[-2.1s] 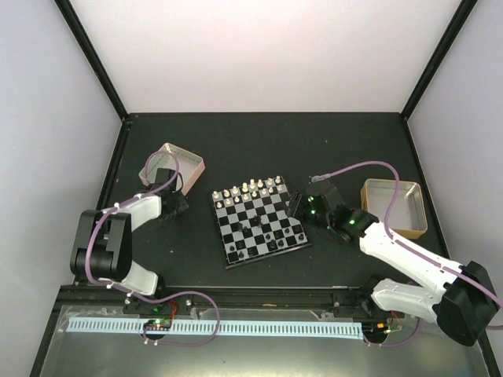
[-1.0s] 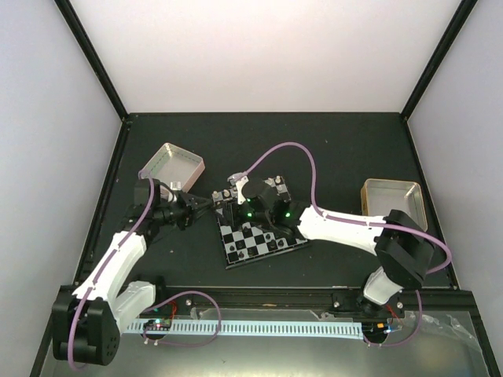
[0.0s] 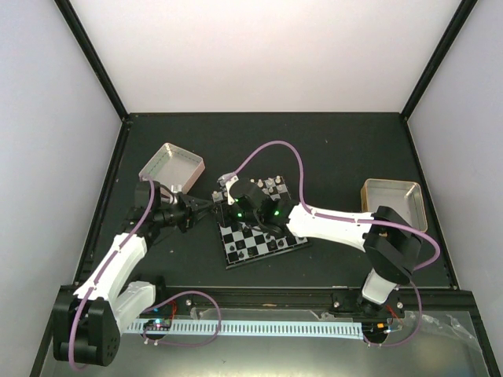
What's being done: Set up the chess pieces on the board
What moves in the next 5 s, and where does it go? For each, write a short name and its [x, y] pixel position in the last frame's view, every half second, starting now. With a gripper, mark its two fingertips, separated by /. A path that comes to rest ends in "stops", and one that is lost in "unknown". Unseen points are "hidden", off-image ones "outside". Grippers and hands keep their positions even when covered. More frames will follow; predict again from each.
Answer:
black chess rook: [214, 205] [214, 205] [214, 205] hidden hidden hidden hidden hidden [233, 256] stops
left gripper: [214, 203]/[214, 207] [213, 202]/[212, 210] [209, 199]/[206, 213] [191, 195]/[189, 209] [185, 194]/[182, 211] [180, 192]/[178, 212] [180, 192]/[178, 212] [182, 193]/[179, 212] [186, 194]/[183, 212] stops
right gripper: [215, 208]/[214, 203] [214, 208]/[213, 203] [218, 214]/[217, 209] [237, 245]/[233, 241] [234, 257]/[230, 254] [234, 258]/[230, 254] [235, 258]/[229, 254] [240, 250]/[232, 245] [246, 236]/[238, 231] [248, 231]/[241, 227] [248, 231]/[243, 228]

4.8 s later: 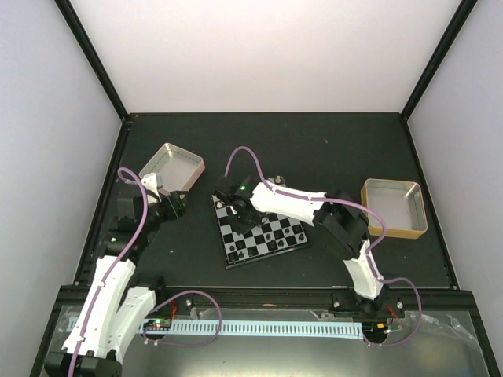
left gripper: [187, 194]/[184, 212] [187, 194]/[184, 212] [187, 194]/[184, 212] [187, 194]/[184, 212] [187, 195]/[184, 213] [186, 196]/[184, 214] [186, 196]/[184, 214] [188, 192]/[184, 211] [196, 189]/[191, 208] [222, 194]/[218, 206] [245, 201]/[243, 206]
right gripper: [248, 231]/[243, 228] [248, 232]/[243, 229] [248, 236]/[244, 233] [250, 241]/[244, 238] [247, 236]/[239, 232] [242, 228]/[234, 225] [242, 228]/[237, 225] [243, 228]/[238, 225] [251, 225]/[247, 221] [248, 216]/[248, 212] [245, 209]/[247, 205]

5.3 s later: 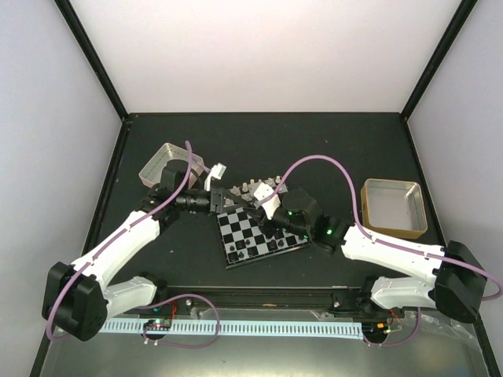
black chess pawn: [246, 205] [247, 205] hidden hidden hidden hidden hidden hidden hidden [297, 229] [297, 229]
left gripper: [248, 203]/[246, 207] [248, 203]/[247, 207] [262, 218]/[260, 220] [279, 233]/[275, 235] [292, 234]/[289, 236] [297, 229]/[294, 232] [298, 228]/[295, 232] [299, 228]/[295, 232] [299, 227]/[295, 233] [289, 227]/[281, 234] [269, 220]/[262, 228]
right gripper: [245, 210]/[248, 206] [240, 218]/[253, 206] [278, 219]/[288, 203] [318, 221]/[323, 201] [316, 227]/[321, 207] [317, 228]/[322, 207] [318, 228]/[323, 208] [319, 229]/[324, 209] [319, 229]/[323, 209] [316, 231]/[321, 210] [311, 232]/[315, 210]

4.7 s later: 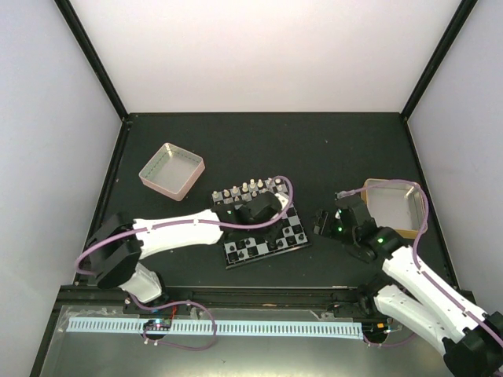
black chess pawn: hidden [255, 219] hidden hidden hidden hidden hidden hidden hidden [259, 239] [259, 239]
left gripper: [281, 228]/[273, 234] [259, 214]/[252, 222] [258, 215]/[252, 222] [258, 217]/[254, 222] [257, 218]/[254, 221] [256, 226]/[252, 230] [260, 233]/[256, 236] [262, 237]/[258, 241] [252, 230]/[247, 238] [222, 214]/[218, 231] [213, 213]/[210, 233]
right gripper: [315, 232]/[319, 211] [308, 231]/[311, 209] [305, 230]/[309, 209] [305, 230]/[309, 208] [306, 230]/[310, 208] [307, 230]/[310, 208] [307, 231]/[311, 209] [307, 232]/[311, 210] [298, 229]/[300, 208] [271, 222]/[269, 205] [263, 226]/[258, 217]

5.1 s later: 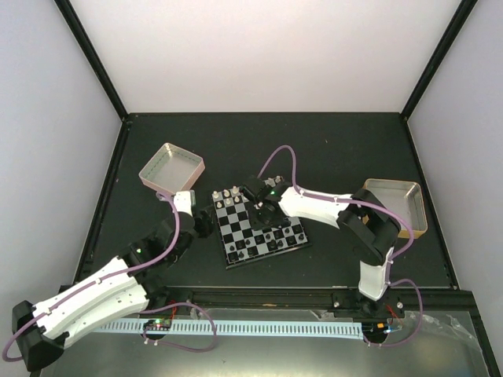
left gripper: [211, 213]/[208, 233] [215, 213]/[211, 233] [238, 207]/[227, 227] [254, 211]/[252, 217] [257, 215]/[256, 219] [261, 216]/[259, 220] [257, 214]/[255, 219] [263, 234]/[260, 239] [264, 245]/[260, 249] stops
right gripper: [261, 227]/[256, 219] [261, 225]/[258, 221] [260, 213]/[259, 208] [256, 217]/[257, 212] [256, 224]/[259, 215] [255, 229]/[262, 216] [271, 225]/[280, 206] [303, 220]/[301, 199] stops

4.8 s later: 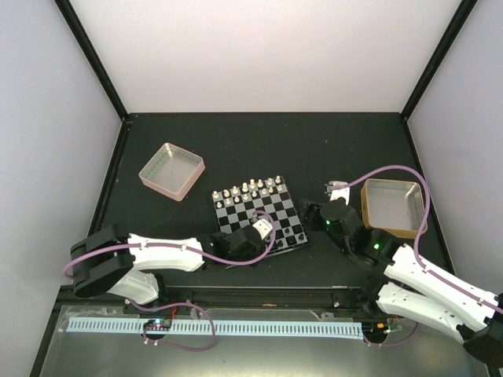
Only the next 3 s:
left gripper: [265, 246]/[261, 249] [265, 246]/[261, 249] [265, 245]/[260, 250] [267, 239]/[259, 251] [252, 224]/[241, 246] [195, 205]/[199, 224] [142, 194]/[172, 201]
right gripper: [305, 222]/[302, 200] [306, 222]/[303, 200] [307, 222]/[304, 200] [308, 223]/[306, 201] [319, 226]/[316, 203] [340, 226]/[339, 201] [356, 221]/[357, 196]

